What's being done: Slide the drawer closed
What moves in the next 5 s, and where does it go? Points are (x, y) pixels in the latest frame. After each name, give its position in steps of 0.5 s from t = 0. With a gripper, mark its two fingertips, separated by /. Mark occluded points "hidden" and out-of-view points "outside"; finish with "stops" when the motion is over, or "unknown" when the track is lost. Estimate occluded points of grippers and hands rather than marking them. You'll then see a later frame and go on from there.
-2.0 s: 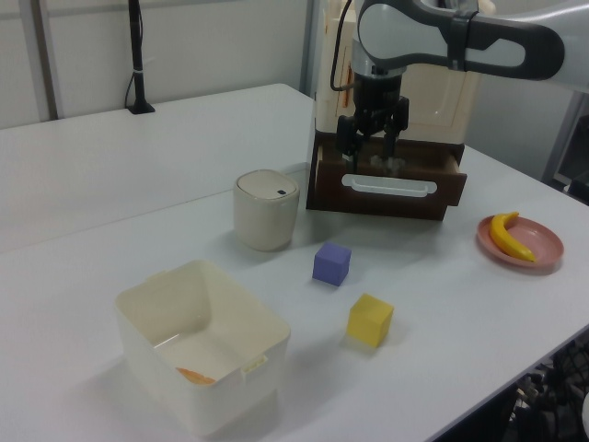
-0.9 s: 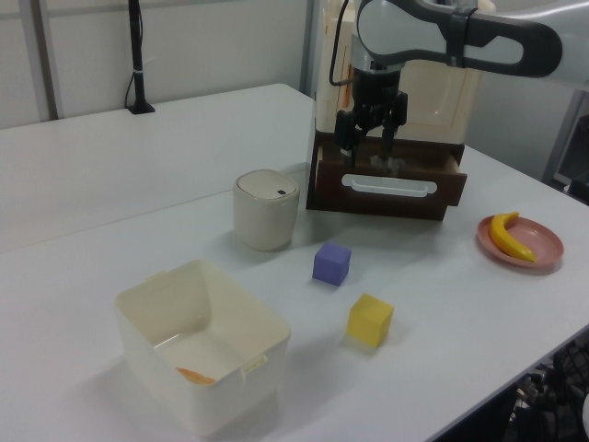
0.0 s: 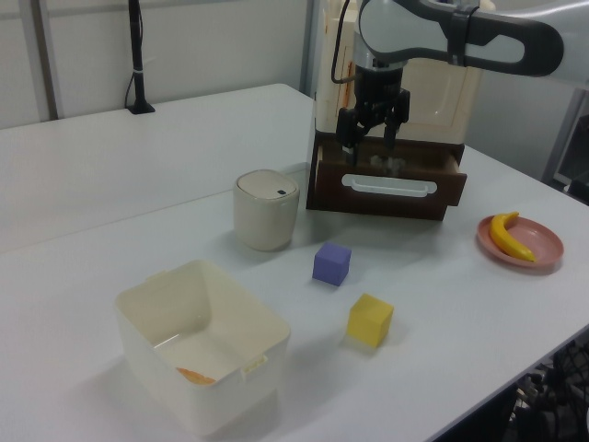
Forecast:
gripper: (388, 148)/(353, 163) (388, 148)/(354, 163) (389, 147)/(355, 163) (390, 148)/(355, 163) (390, 158)/(355, 173) (390, 181)/(363, 196) (381, 191)/(380, 191) (386, 190)/(386, 190) (389, 203)/(389, 203) (383, 204)/(382, 204) (379, 200)/(378, 200)

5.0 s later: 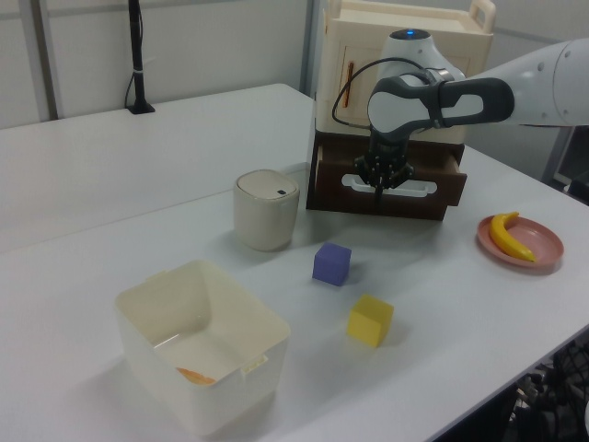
brown drawer with white handle: (389, 176) (389, 176) (389, 174) (389, 170) (388, 166) (387, 164) (387, 162) stops
gripper: (379, 201)/(379, 200) (379, 199)/(378, 199) (378, 199)/(377, 199) (376, 190)/(376, 190) (375, 183)/(375, 183) (378, 180)/(377, 179) (378, 176)/(378, 176) (378, 174)/(378, 174) (378, 173)/(378, 173) (390, 188)/(368, 188) (383, 182)/(351, 186)

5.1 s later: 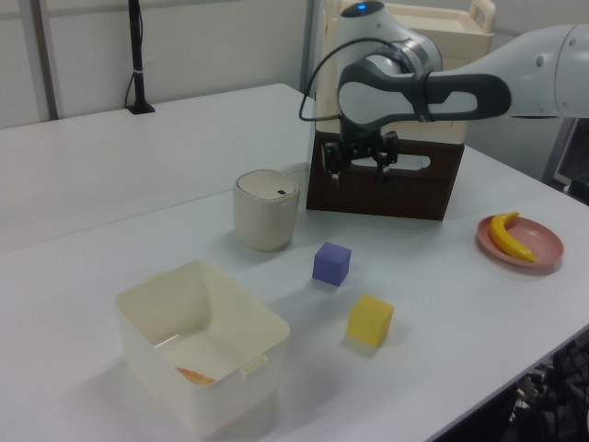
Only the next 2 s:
gripper: (381, 181)/(346, 186) (374, 160)/(335, 174) (378, 152)/(347, 171) stops

